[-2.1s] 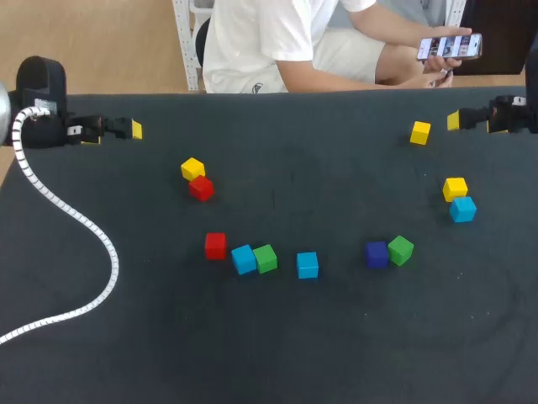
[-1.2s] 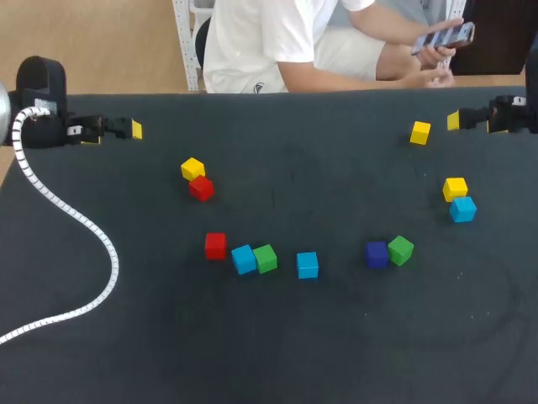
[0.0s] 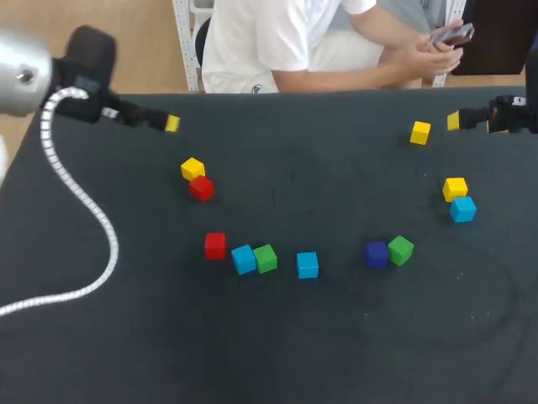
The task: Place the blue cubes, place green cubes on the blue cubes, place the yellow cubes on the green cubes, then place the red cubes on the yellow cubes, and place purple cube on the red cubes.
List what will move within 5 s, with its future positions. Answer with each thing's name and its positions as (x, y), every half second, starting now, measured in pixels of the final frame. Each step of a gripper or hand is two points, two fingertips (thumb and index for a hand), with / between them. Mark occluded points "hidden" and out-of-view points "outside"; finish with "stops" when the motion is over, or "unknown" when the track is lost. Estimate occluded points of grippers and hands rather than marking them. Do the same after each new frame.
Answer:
smartphone: (447, 36) (448, 51) (447, 51) (446, 49) stops
hand on the left: (430, 37)/(461, 50) (428, 48)/(458, 63) (427, 49)/(458, 63) (427, 49)/(457, 62) stops
hand on the right: (462, 22)/(453, 48) (463, 37)/(452, 60) (463, 37)/(452, 61) (462, 35)/(451, 59) (461, 33)/(450, 58) stops
robot's left gripper: (135, 112)/(171, 125) (169, 108)/(189, 137) (169, 113)/(174, 143) (200, 106)/(199, 145) (224, 168)/(217, 204) (229, 153)/(230, 186) (225, 153)/(232, 185) (239, 156)/(243, 190) stops
robot's right gripper: (452, 126)/(489, 129) (452, 126)/(489, 129) (452, 126)/(489, 129) (452, 126)/(489, 129) (452, 126)/(489, 129) (452, 126)/(489, 129) (452, 126)/(489, 129) (452, 126)/(489, 129) (452, 126)/(490, 129) (438, 121)/(475, 118) (390, 171)/(418, 142)

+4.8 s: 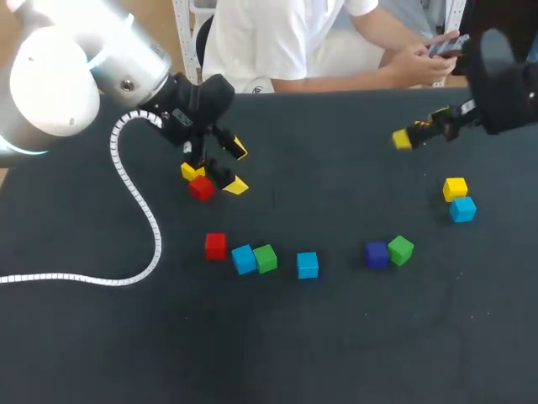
robot's right gripper: (399, 142)/(432, 123) (385, 211)/(401, 170) (383, 219)/(385, 177) (357, 253)/(347, 207) (342, 294)/(333, 246) (325, 293)/(317, 247) (327, 294)/(319, 249) (316, 292)/(308, 249) (320, 289)/(313, 248) (319, 292)/(310, 251) (316, 283)/(310, 251)

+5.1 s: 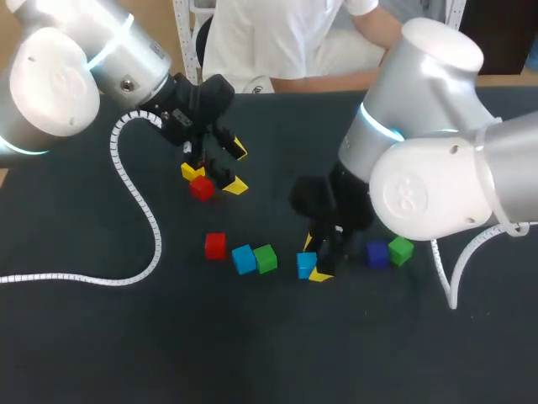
light blue cube: (308, 265) (306, 268) (314, 255) (325, 226) (335, 216) (337, 215) (337, 215) (328, 208) (315, 202) (313, 209) (309, 210)
robot's left gripper: (241, 157)/(242, 189) (241, 157)/(242, 189) (241, 157)/(242, 189) (241, 157)/(242, 189) (241, 157)/(242, 189) (229, 152)/(228, 184) (231, 143)/(230, 172) stops
robot's right gripper: (315, 279)/(311, 253) (314, 273)/(311, 259) (321, 261)/(321, 247) (337, 232)/(336, 219) (342, 220)/(341, 206) (344, 222)/(343, 208) (344, 222)/(343, 208) (344, 218)/(343, 203) (319, 209)/(318, 195) (320, 214)/(319, 202) (316, 215)/(314, 202)

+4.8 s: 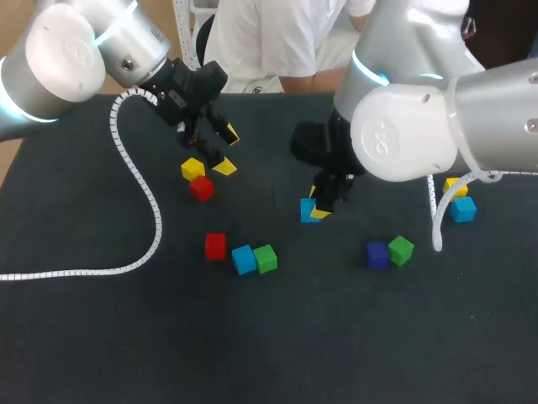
light blue cube: (310, 210) (307, 210) (305, 209) (302, 204) (303, 200) (302, 194) (300, 197) stops
robot's right gripper: (316, 215)/(315, 202) (312, 208)/(310, 195) (314, 207)/(313, 195) (308, 209)/(307, 197) (310, 205)/(308, 194) (308, 197)/(307, 187) (307, 203)/(305, 193) (305, 203)/(304, 192) (306, 202)/(305, 192) (307, 197)/(305, 186) (308, 205)/(306, 193)

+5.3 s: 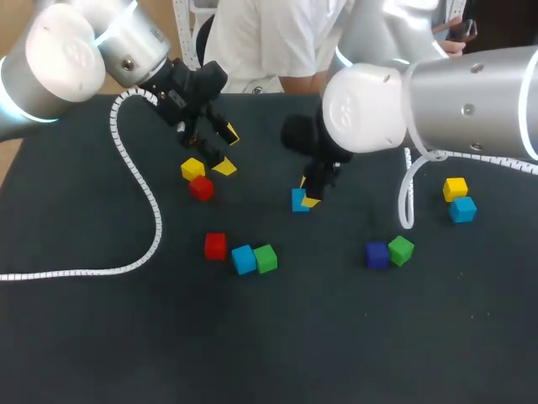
hand on the left: (447, 31)/(465, 45) (441, 33)/(465, 45) (436, 34)/(465, 45) (434, 35)/(465, 48) (434, 35)/(465, 49) (435, 35)/(466, 47) outside outside outside outside outside
robot's right gripper: (307, 204)/(306, 193) (307, 204)/(305, 192) (307, 203)/(306, 191) (308, 202)/(307, 191) (307, 204)/(305, 193) (308, 203)/(307, 191) (307, 203)/(306, 192) (309, 206)/(309, 176) (330, 195)/(327, 162) (334, 205)/(329, 172) (312, 205)/(308, 173)

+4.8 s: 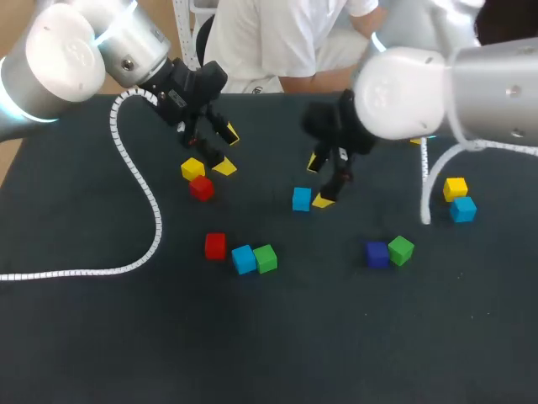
robot's right gripper: (318, 204)/(313, 171) (309, 207)/(303, 176) (307, 210)/(302, 184) (305, 202)/(302, 191) (308, 204)/(306, 193) (306, 210)/(306, 199) (308, 209)/(309, 197) (306, 206)/(308, 195) (305, 208)/(308, 197) (305, 209)/(308, 198) (303, 216)/(307, 195)

